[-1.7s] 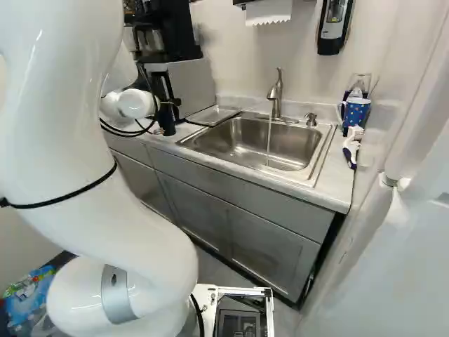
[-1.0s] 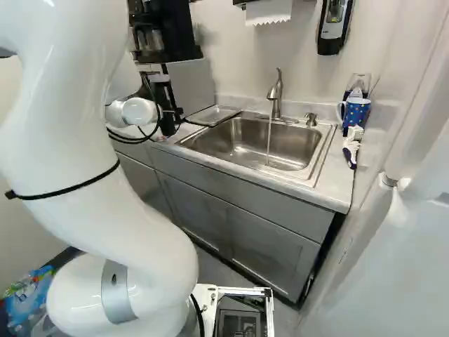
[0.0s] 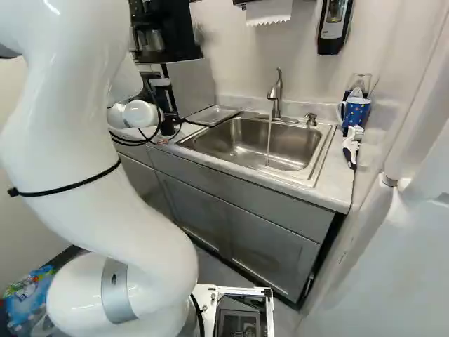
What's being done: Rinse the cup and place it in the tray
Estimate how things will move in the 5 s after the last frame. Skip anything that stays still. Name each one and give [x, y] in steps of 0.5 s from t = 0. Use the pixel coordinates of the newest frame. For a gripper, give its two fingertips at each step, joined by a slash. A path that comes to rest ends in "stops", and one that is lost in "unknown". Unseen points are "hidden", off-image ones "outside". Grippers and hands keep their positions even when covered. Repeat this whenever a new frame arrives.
black cup: [166, 118] [172, 111] [178, 103] [188, 94] [197, 92] [207, 94] [217, 96] [228, 99] [239, 108] [248, 120] [257, 128]
black robot gripper: [161, 117]/[175, 114] [166, 109]/[181, 107] [172, 101]/[187, 99] [181, 93]/[197, 91] [190, 90]/[206, 89] [201, 91]/[217, 91] [211, 93]/[227, 94] [222, 95]/[238, 96] [232, 105]/[249, 106] [242, 116]/[258, 118] [251, 124]/[268, 126]

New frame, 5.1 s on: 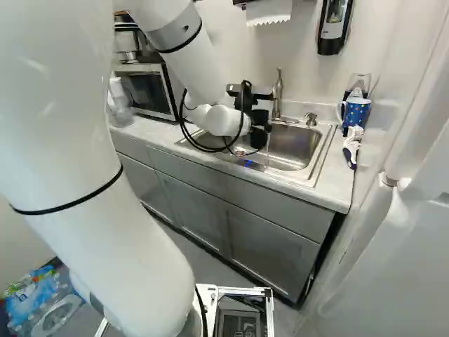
black cup: [259, 129] [266, 129] stops
black robot gripper: [253, 125]/[269, 128] [260, 125]/[277, 128] stops

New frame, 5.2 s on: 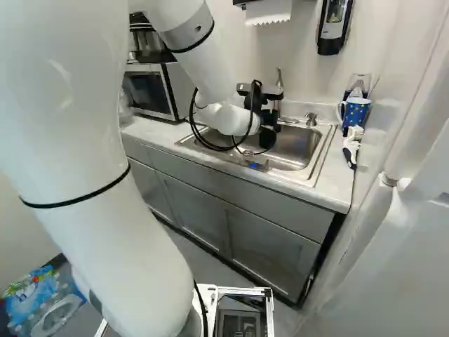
black cup: [268, 129] [268, 129] [268, 129] [268, 129] [268, 129] [268, 129] [267, 129] [260, 128] [248, 124] [239, 114] [237, 109]
black robot gripper: [262, 125]/[279, 128] [262, 125]/[279, 128] [262, 125]/[279, 128] [262, 125]/[279, 128] [262, 125]/[279, 128] [262, 125]/[279, 128] [261, 125]/[279, 128] [253, 124]/[270, 127] [241, 121]/[258, 123] [233, 111]/[250, 112] [230, 105]/[247, 106]

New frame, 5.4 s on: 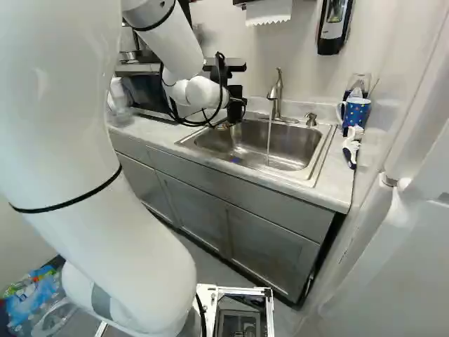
black cup: [234, 105] [234, 98] [234, 96] [234, 94] [233, 93] stops
black robot gripper: [228, 101]/[245, 102] [228, 94]/[245, 95] [228, 92]/[245, 95] [228, 91]/[244, 95] [229, 88]/[243, 97] [230, 86]/[241, 99] [232, 85]/[239, 99] [234, 83]/[236, 100] [236, 83]/[234, 99] stops

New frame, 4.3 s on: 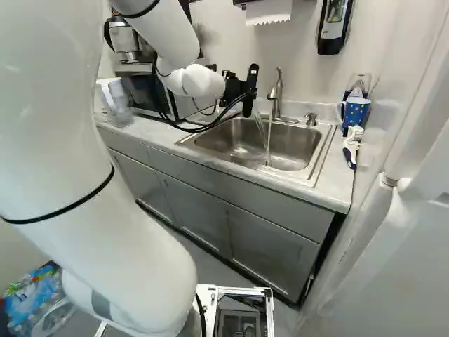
black robot gripper: [237, 83]/[233, 99] [238, 84]/[231, 99] [239, 84]/[230, 98] [237, 83]/[233, 99] [235, 83]/[235, 100] [233, 84]/[237, 100] [231, 85]/[240, 99] [230, 87]/[242, 98] [229, 89]/[244, 96] [227, 91]/[245, 93] [227, 92]/[244, 90]

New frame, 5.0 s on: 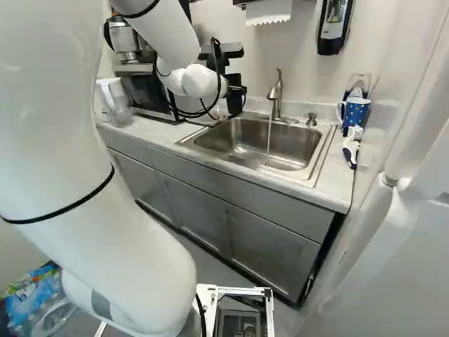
black cup: [234, 94] [229, 93] [221, 92] [216, 97] [212, 102] [212, 105] stops
black robot gripper: [227, 92]/[244, 90] [223, 91]/[239, 89] [215, 90]/[231, 88] [209, 95]/[225, 93] [206, 99]/[223, 98] [205, 101]/[226, 100] [204, 98]/[227, 97] [204, 91]/[227, 90] [205, 84]/[228, 82] [209, 77]/[232, 76] [215, 72]/[239, 71]

